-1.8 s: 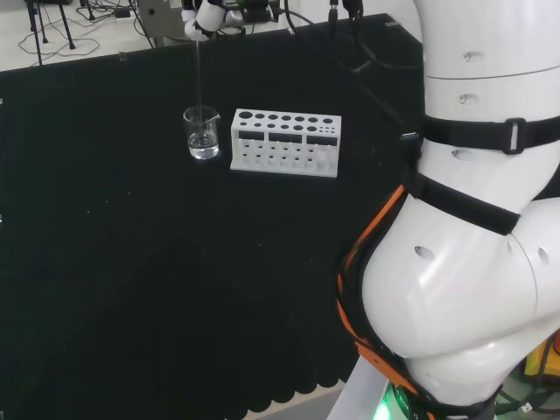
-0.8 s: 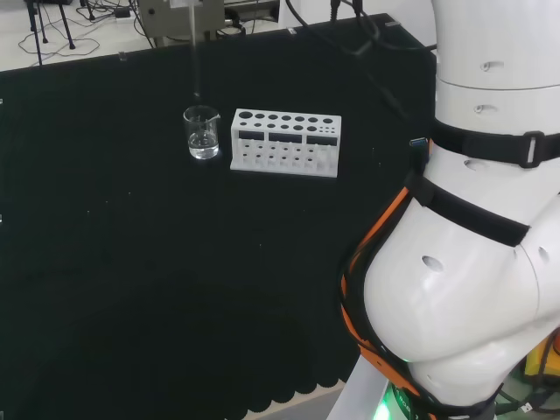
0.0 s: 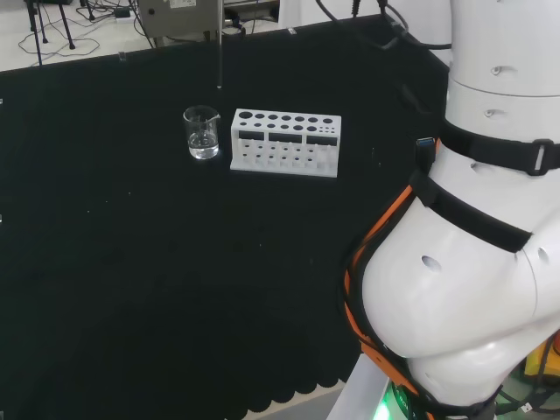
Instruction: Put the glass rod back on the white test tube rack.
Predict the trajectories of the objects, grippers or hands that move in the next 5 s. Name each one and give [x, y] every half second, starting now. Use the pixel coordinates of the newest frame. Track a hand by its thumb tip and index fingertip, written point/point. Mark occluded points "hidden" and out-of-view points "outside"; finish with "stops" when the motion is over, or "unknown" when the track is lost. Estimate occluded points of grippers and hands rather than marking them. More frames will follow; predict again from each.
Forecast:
clear glass rod: [220, 30] [241, 24] [259, 23] [277, 20] [279, 27] [286, 34] [279, 46] [279, 53] [282, 59] stops
five-fingered robot hand: outside outside outside outside outside [289, 0]/[285, 0] [280, 7]/[277, 1] [281, 15]/[276, 6] [284, 22]/[279, 13] [285, 27]/[280, 18] [282, 27]/[278, 18]

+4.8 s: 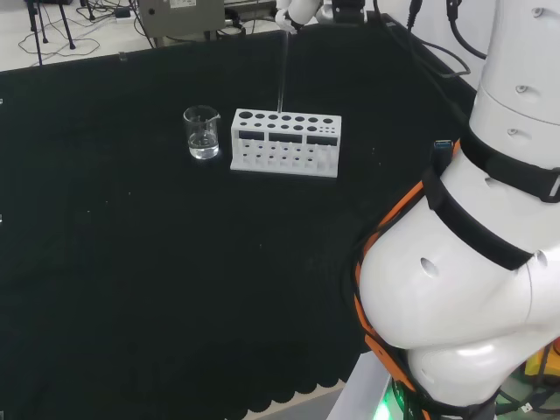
clear glass rod: [283, 63] [277, 63] [274, 68] [273, 73] [272, 81] [271, 89] [270, 96] [270, 100] [270, 104] [272, 107] [275, 109]
five-fingered robot hand: [285, 27]/[281, 18] [277, 26]/[273, 18] [275, 32]/[271, 23] [273, 37]/[270, 28] [271, 45]/[267, 36] [270, 54]/[265, 45] [268, 61]/[263, 52] [268, 66]/[263, 57] [270, 72]/[265, 63] [271, 76]/[267, 67] [274, 81]/[270, 72]

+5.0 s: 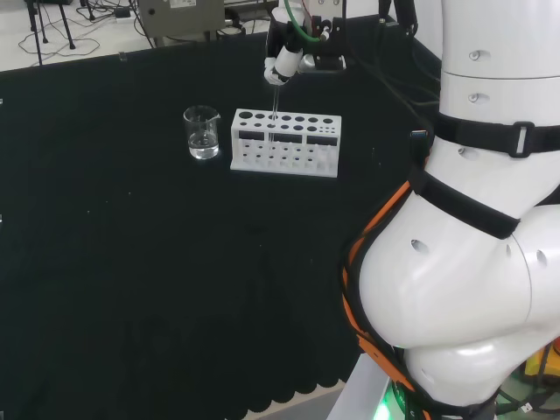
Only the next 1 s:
five-fingered robot hand: [274, 81]/[270, 72] [279, 71]/[265, 48] [283, 71]/[267, 43]

